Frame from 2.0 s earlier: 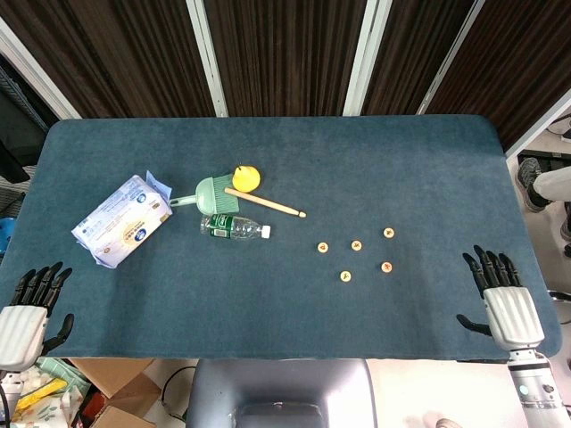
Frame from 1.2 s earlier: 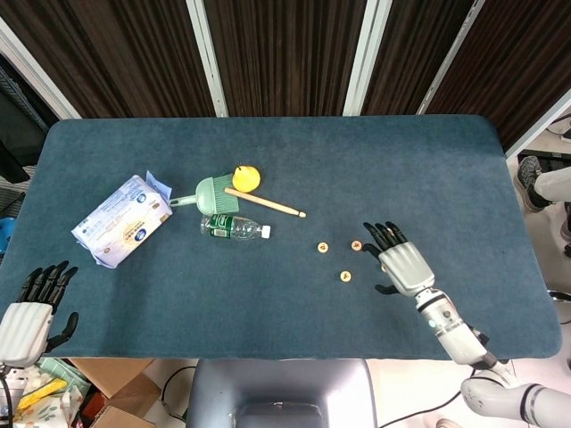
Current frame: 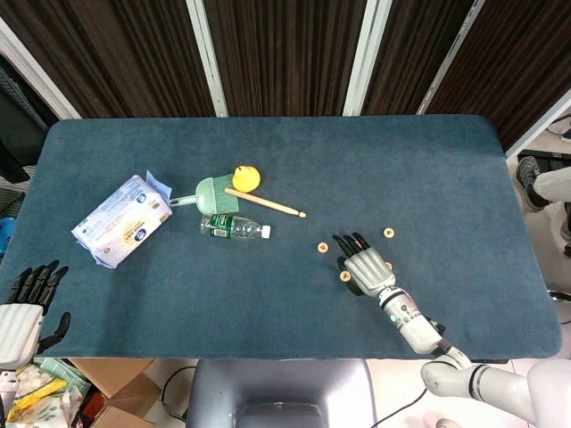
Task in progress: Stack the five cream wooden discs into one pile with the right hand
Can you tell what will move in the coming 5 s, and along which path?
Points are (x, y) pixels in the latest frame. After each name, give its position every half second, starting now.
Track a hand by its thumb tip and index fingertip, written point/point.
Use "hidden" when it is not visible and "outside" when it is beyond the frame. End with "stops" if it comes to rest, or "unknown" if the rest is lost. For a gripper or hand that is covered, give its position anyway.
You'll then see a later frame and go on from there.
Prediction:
cream wooden disc: (345, 276) (346, 274) (385, 265) (391, 266) (388, 266) (387, 266) hidden hidden (386, 266) stops
right robot hand: (347, 283)/(342, 269) (347, 280)/(342, 267) (385, 272)/(382, 258) (391, 272)/(388, 259) (389, 274)/(385, 260) (391, 272)/(384, 251) (376, 259)/(367, 235) (340, 254)/(332, 233) (326, 254)/(320, 238) (325, 254)/(321, 241) (331, 255)/(327, 242)

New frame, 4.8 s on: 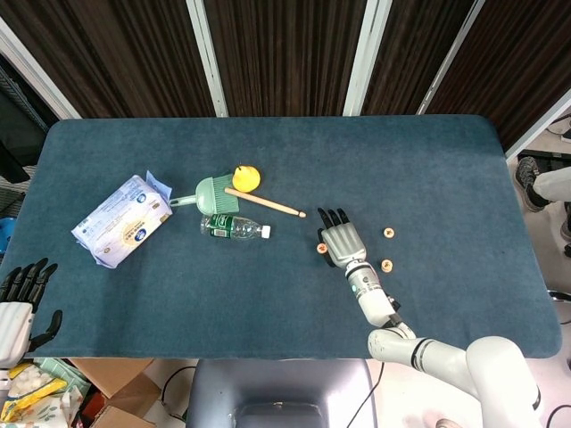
cream wooden disc: (322, 248) (337, 251) (367, 257) (391, 263) stops
right robot hand: (325, 254)/(321, 242) (341, 257)/(336, 243) (371, 264)/(367, 250) (395, 270)/(390, 256) (393, 270)/(388, 256) (395, 270)/(388, 254) (395, 271)/(388, 254) (393, 276)/(386, 258) (394, 276)/(387, 259) (387, 266)/(379, 246) (367, 252)/(360, 232)

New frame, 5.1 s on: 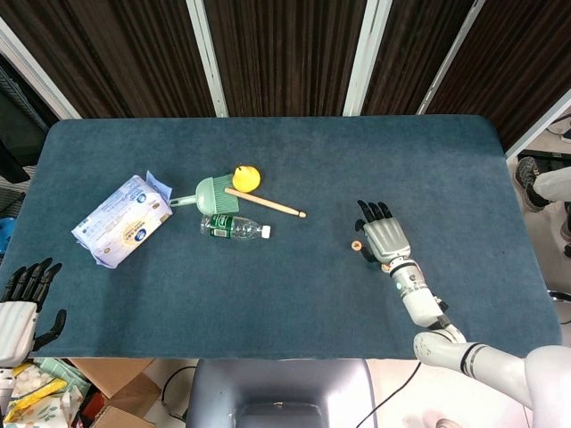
cream wooden disc: (356, 245) (356, 245) (356, 246) (354, 247) (368, 266) (394, 264) (391, 263) stops
right robot hand: (362, 249)/(356, 229) (360, 251)/(355, 237) (357, 252)/(355, 239) (356, 253)/(353, 241) (369, 273)/(366, 259) (396, 271)/(393, 258) (392, 270)/(389, 257) (392, 270)/(387, 254) (390, 271)/(384, 253) (385, 276)/(378, 258) (388, 280)/(382, 262)

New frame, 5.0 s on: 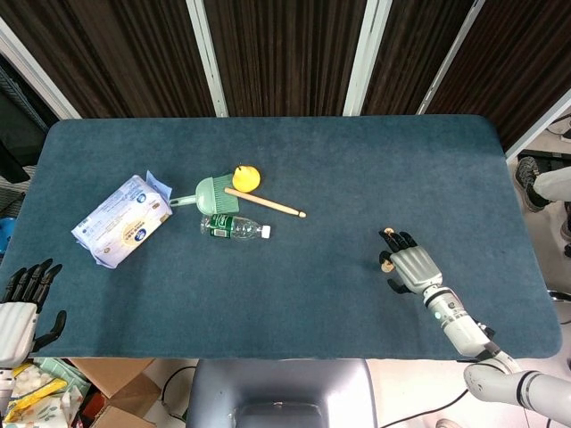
cream wooden disc: (389, 233) (389, 233) (389, 233) (389, 233) (389, 233) (389, 234) (387, 235) (379, 241) (385, 258) (389, 261) (391, 262)
right robot hand: (388, 280)/(382, 262) (388, 269)/(379, 246) (393, 238)/(389, 217) (392, 235)/(388, 217) (389, 239)/(387, 225) (389, 240)/(387, 227) (387, 241)/(385, 229) (378, 248)/(376, 234) (385, 265)/(382, 252) (390, 268)/(386, 255) (391, 269)/(387, 255)

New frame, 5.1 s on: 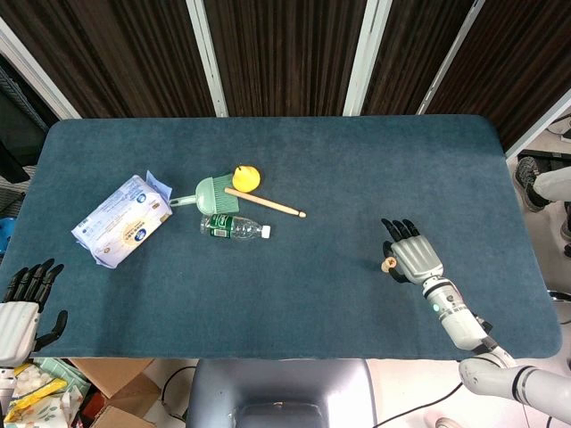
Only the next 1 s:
right robot hand: (391, 269)/(387, 255) (392, 270)/(387, 254) (414, 279)/(410, 243)

